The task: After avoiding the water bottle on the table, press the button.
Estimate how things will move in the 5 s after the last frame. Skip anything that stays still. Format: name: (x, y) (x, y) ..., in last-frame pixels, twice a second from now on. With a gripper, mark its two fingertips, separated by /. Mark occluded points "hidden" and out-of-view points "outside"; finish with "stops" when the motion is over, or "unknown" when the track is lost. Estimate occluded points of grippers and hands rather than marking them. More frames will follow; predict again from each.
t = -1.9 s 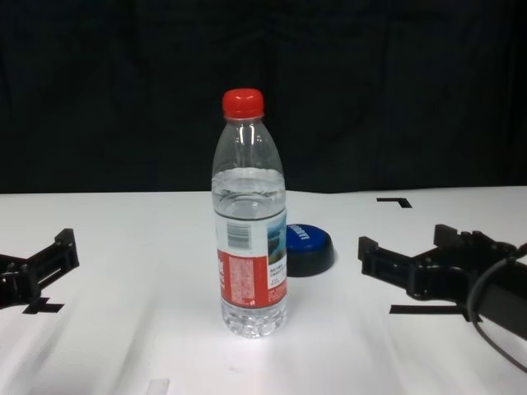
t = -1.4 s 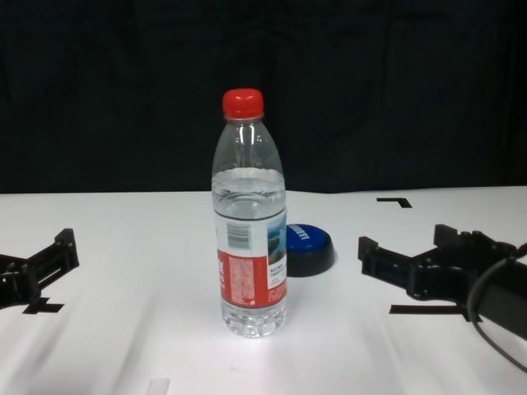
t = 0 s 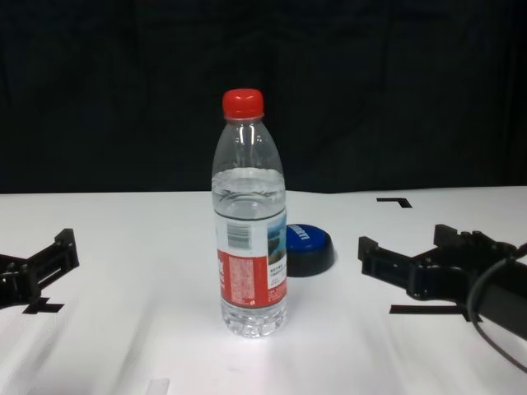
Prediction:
robot's left gripper: outside/(40, 230) outside/(41, 229) outside/(42, 218) outside/(33, 191) outside/(42, 177) outside/(62, 194) (0, 184)/(91, 219) (35, 203)/(120, 238) (64, 210)/(145, 246) (88, 207)/(165, 244) (107, 201)/(181, 238)

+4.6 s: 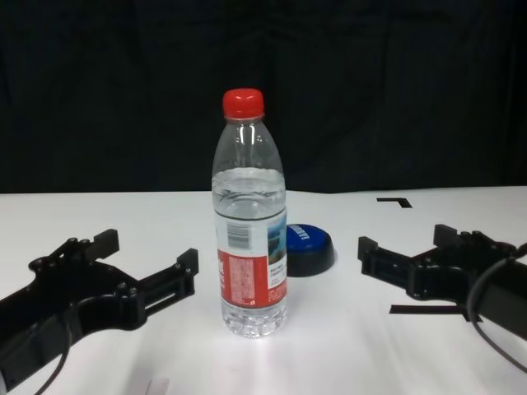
robot's left gripper: (93, 206)/(169, 243) (110, 200)/(184, 237) (120, 194)/(193, 230) (130, 188)/(201, 223) (137, 182)/(207, 217) (141, 180)/(210, 214) (144, 178)/(212, 212) (143, 178)/(211, 212) (123, 176)/(194, 210) (73, 171)/(150, 204) (9, 170)/(94, 201)

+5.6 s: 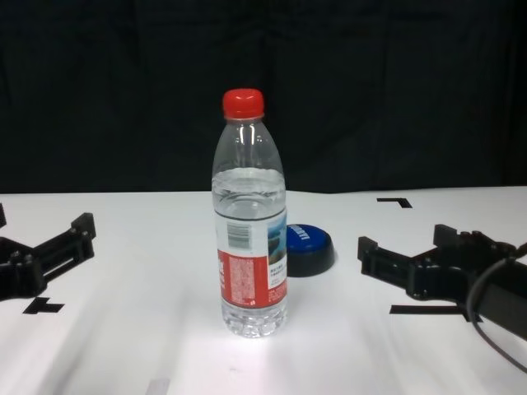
robot's left gripper: outside/(62, 210) outside/(59, 217) outside/(69, 214) outside/(82, 202) (11, 165)/(91, 195) (25, 160)/(101, 190) (40, 151)/(112, 181) (55, 146)/(124, 175) (70, 141)/(136, 171) (84, 136)/(148, 166) (98, 134)/(160, 164)

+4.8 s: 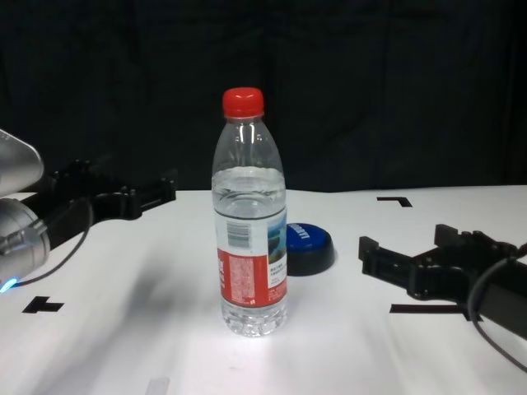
robot's left gripper: (93, 135)/(155, 165) (107, 134)/(167, 164) (121, 132)/(179, 162) (131, 131)/(188, 161) (139, 133)/(195, 163) (150, 135)/(205, 164) (162, 133)/(216, 163) (171, 131)/(224, 160) (176, 132)/(229, 161) (167, 131)/(220, 160) (143, 126)/(197, 155)

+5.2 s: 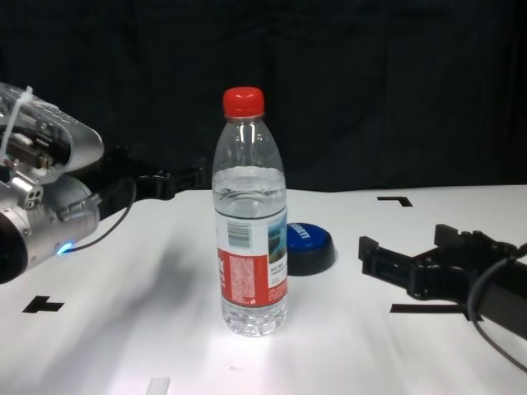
robot's left gripper: (129, 123)/(185, 152) (86, 113)/(148, 142) (41, 105)/(111, 134) (14, 110)/(91, 139) (18, 127)/(97, 156) (22, 142)/(104, 170) (22, 148)/(106, 175) (18, 148)/(103, 173) stops

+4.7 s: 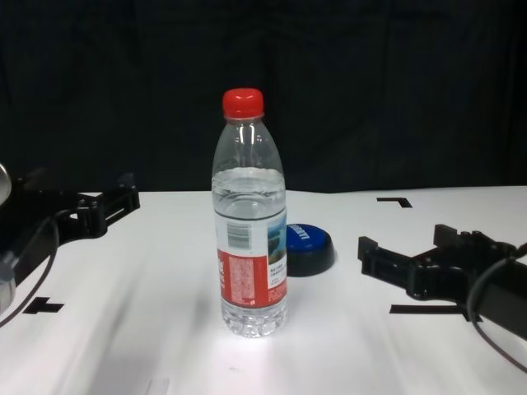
robot's right gripper: (362, 231)/(435, 222) (366, 229)/(439, 219) (368, 205)/(439, 192) (362, 179)/(430, 164) (355, 173)/(421, 157) (345, 171)/(408, 155) (333, 169)/(393, 154) (326, 166)/(384, 150) (322, 166)/(379, 150) (315, 173)/(372, 157) (310, 179)/(366, 163)

